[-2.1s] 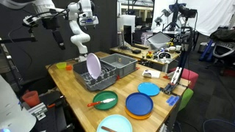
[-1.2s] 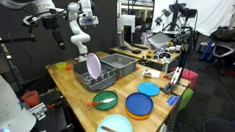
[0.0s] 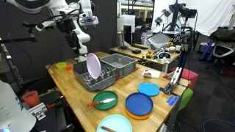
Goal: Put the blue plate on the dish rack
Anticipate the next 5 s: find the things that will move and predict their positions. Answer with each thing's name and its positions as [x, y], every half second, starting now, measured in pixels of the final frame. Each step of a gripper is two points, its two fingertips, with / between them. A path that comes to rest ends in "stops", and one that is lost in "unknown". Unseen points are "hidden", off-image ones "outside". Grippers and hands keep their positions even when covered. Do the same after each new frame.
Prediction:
gripper: [78, 52]/[80, 48] [78, 52]/[79, 48] [85, 56]/[87, 52] [97, 65]/[98, 60] [99, 64]/[99, 59] [99, 70]/[99, 64] [112, 75]/[109, 70] [116, 76]/[113, 70] [120, 76]/[117, 70] [131, 85]/[126, 78] [134, 90]/[129, 83]

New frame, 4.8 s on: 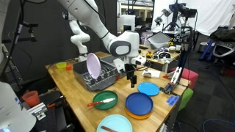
dark blue plate: [139, 104] [139, 104] [139, 104] [139, 104] [139, 104] [139, 104] [140, 104] [141, 104] [141, 102] [141, 100] [142, 98]
gripper: [133, 87]/[128, 80] [133, 94]/[128, 86] [132, 97]/[127, 89] [134, 98]/[129, 90] [137, 99]/[132, 92] [137, 99]/[132, 93] [135, 98]/[133, 96] [135, 96]/[135, 96] [135, 96]/[135, 95] [136, 91]/[135, 90] [138, 86]/[138, 85]

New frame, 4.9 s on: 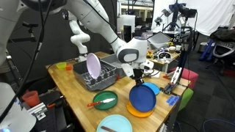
dark blue plate: [142, 98] [142, 93] [137, 79] [132, 66] [128, 59] [127, 59] [126, 59] [124, 57] [121, 53] [119, 50] [118, 49]
gripper: [138, 87]/[138, 86] [138, 82]/[138, 81] [136, 71]/[135, 70] [127, 56]/[126, 55] [124, 49]/[124, 49] [122, 50]/[122, 50] [122, 51]/[122, 50] [118, 45]/[117, 44] [115, 39]/[115, 38] stops

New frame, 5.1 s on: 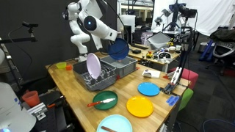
dark blue plate: [118, 49] [118, 45] [106, 51] [106, 51] [106, 51] [107, 51] [111, 50] [113, 52] [114, 53] [112, 54] [111, 54]
gripper: [115, 40]/[114, 40] [114, 37]/[114, 36] [104, 43]/[103, 42] [104, 43]/[104, 42] [104, 43]/[104, 42] [104, 43]/[104, 42] [107, 44]/[106, 43] [111, 46]/[111, 45] stops

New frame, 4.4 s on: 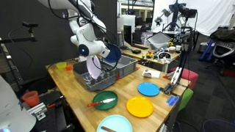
dark blue plate: [112, 54] [111, 54] [110, 54] [110, 54] [109, 54] [108, 55] [106, 55] [106, 55] [107, 55] [107, 55] [105, 57]
gripper: [110, 45]/[109, 45] [110, 45]/[109, 45] [109, 46]/[109, 45] [107, 46]/[107, 45] [108, 45]/[108, 44] [106, 47]/[106, 46] stops

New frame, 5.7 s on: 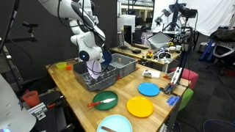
dark blue plate: [105, 58] [105, 58] [105, 58] [106, 58] [107, 60] [106, 61] [105, 62] [104, 63] [103, 64] [103, 65] [102, 67]
gripper: [105, 50]/[105, 49] [105, 50]/[106, 50] [105, 50]/[106, 50] [106, 50]/[107, 49] [107, 51]/[107, 51] [106, 53]/[106, 53] [108, 55]/[108, 54] [106, 56]/[107, 55] [105, 57]/[105, 57] [105, 58]/[106, 57] [103, 59]/[107, 56]

